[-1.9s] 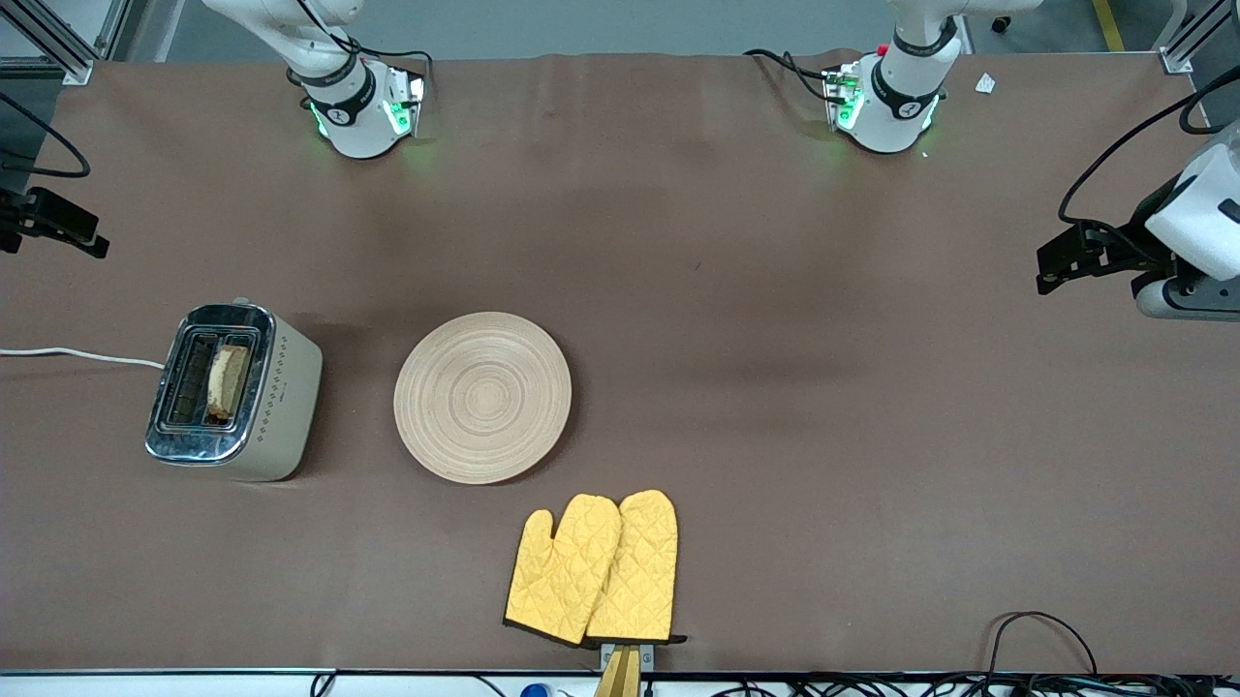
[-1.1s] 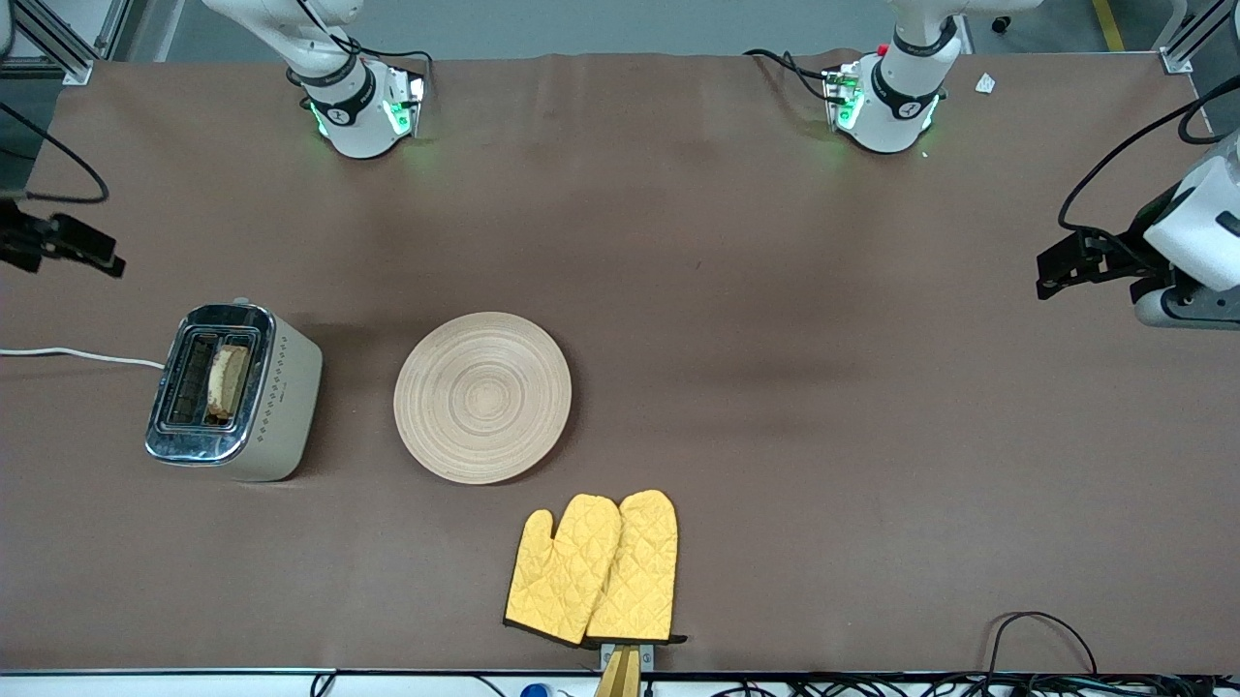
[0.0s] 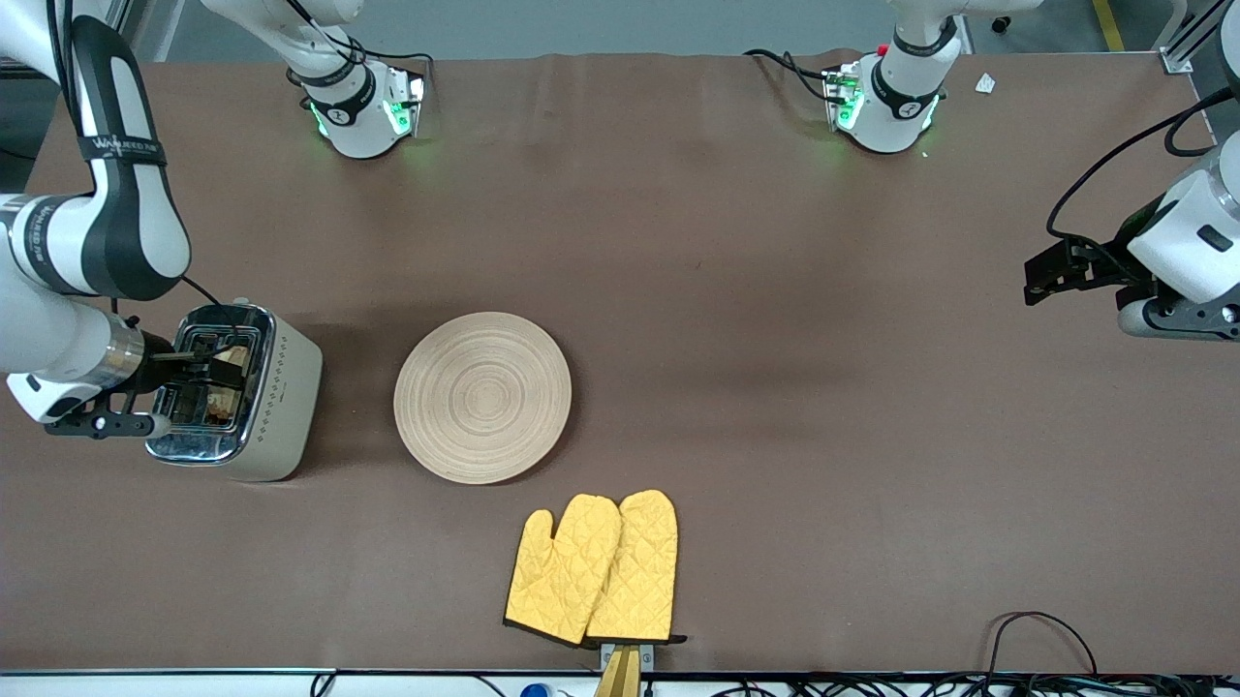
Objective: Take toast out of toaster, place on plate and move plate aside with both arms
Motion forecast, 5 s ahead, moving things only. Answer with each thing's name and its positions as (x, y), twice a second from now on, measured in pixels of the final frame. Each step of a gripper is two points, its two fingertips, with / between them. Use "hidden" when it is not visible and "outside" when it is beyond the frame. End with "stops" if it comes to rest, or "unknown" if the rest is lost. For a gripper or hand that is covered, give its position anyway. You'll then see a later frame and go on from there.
slice of toast: (231, 381) (225, 381) (220, 380) (220, 347) (346, 352) (443, 384) (470, 390) (481, 394) (467, 396) (453, 398) (448, 399)
robot's left gripper: (1031, 298)/(1114, 303) (1032, 298)/(1116, 303) (1032, 298)/(1116, 303) (1032, 298)/(1116, 303) (1033, 298)/(1117, 303) (1033, 298)/(1117, 303) (1033, 298)/(1117, 303) (1033, 298)/(1117, 303) (1033, 298)/(1117, 303) (1031, 298)/(1114, 303) (941, 300)/(1005, 310)
robot's right gripper: (176, 383)/(236, 384) (207, 380)/(242, 381) (210, 379)/(217, 379) (167, 322)/(175, 322) (335, 340)/(343, 340) (441, 379)/(447, 379) (487, 380)/(493, 380) (451, 387)/(457, 387) (409, 391)/(414, 392) (400, 390)/(419, 391) (348, 396)/(395, 396)

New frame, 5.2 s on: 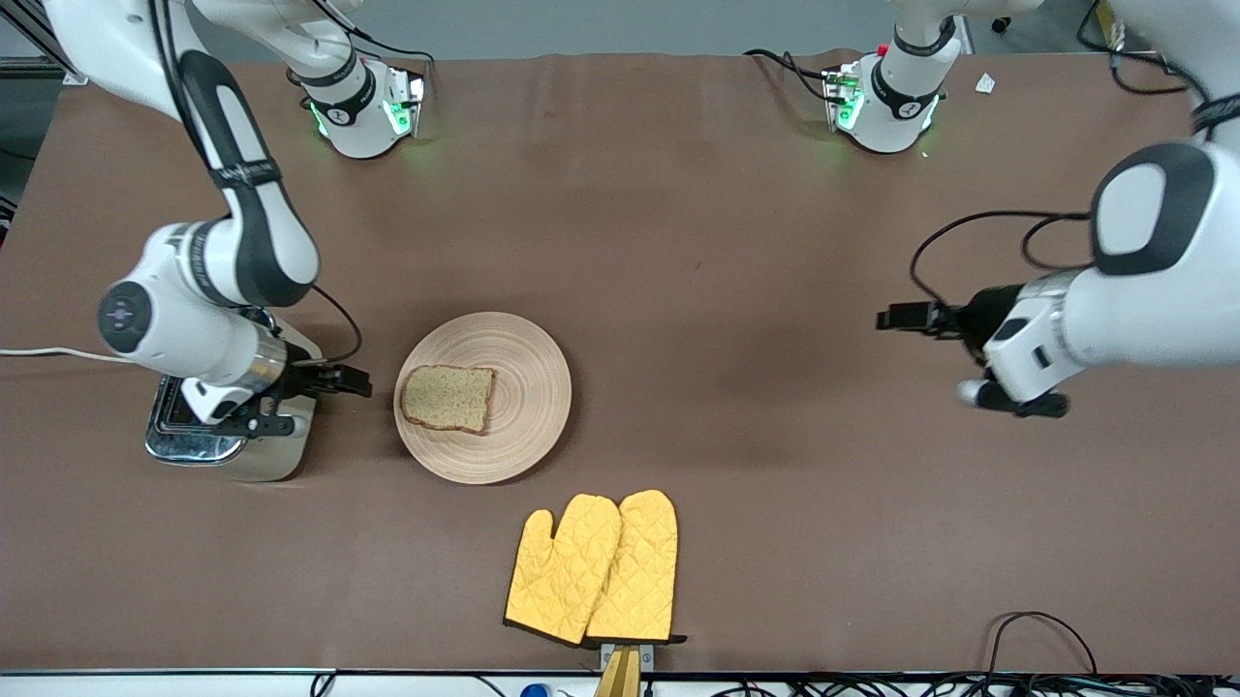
slice of toast: (448, 399) (448, 399) (448, 399) (448, 399) (447, 399) (443, 400) (458, 414) (563, 411) (707, 398) (812, 390) (841, 383)
round wooden plate: (482, 397) (482, 397) (482, 397) (482, 397) (482, 397) (476, 398) (491, 414) (599, 414) (745, 404) (851, 395) (879, 389)
robot's left gripper: (878, 322)/(931, 332) (733, 379)/(771, 381) (612, 399)/(644, 397) (552, 387)/(586, 388) (534, 390)/(567, 393) (543, 392)/(551, 394) (552, 407)/(556, 408) (639, 417)/(642, 418) (833, 422)/(835, 424) (931, 408)/(931, 410) (951, 398)/(952, 402)
robot's right gripper: (315, 391)/(365, 390) (205, 365)/(266, 363) (54, 293)/(130, 292) outside/(80, 264) (31, 266)/(109, 264) (48, 266)/(126, 265) (66, 265)/(145, 262) (20, 262)/(100, 259) (17, 261)/(97, 258) (18, 261)/(98, 258) (4, 259)/(89, 258)

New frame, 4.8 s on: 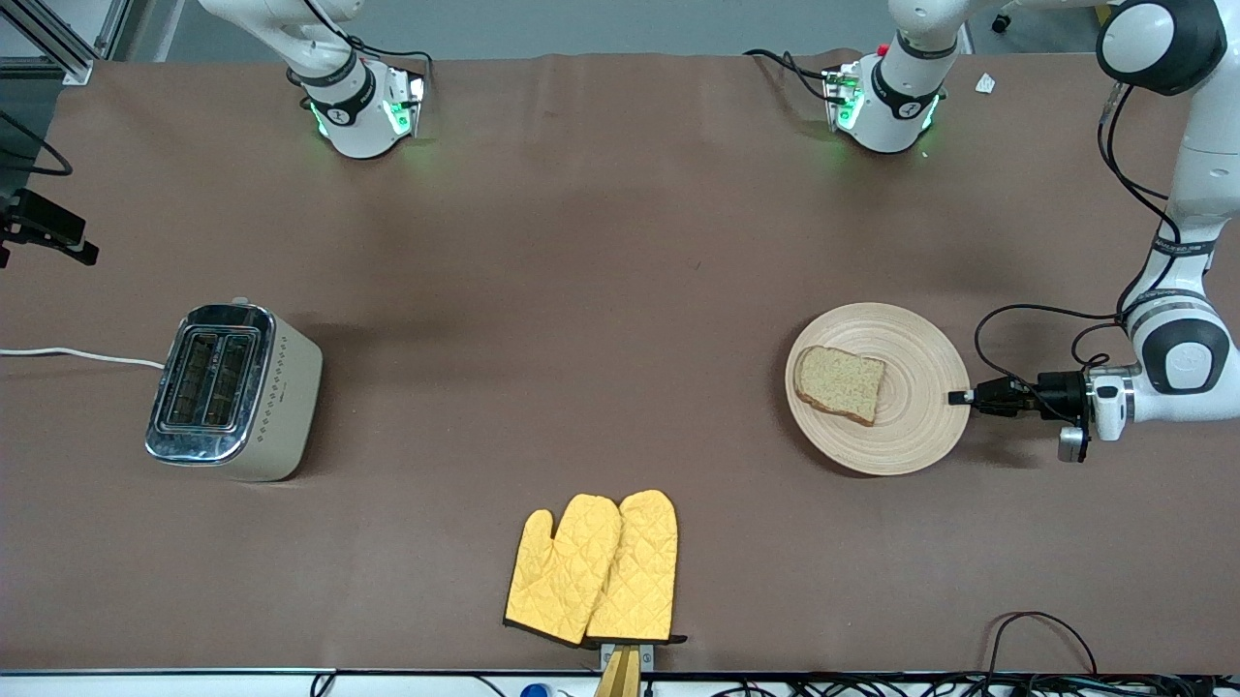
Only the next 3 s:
robot's left gripper: (950, 400)/(951, 402) (968, 400)/(975, 411) (1019, 403)/(1056, 426) (1007, 339)/(1077, 364) (992, 268)/(1074, 286) (1005, 266)/(1087, 283) (1016, 275)/(1101, 288)

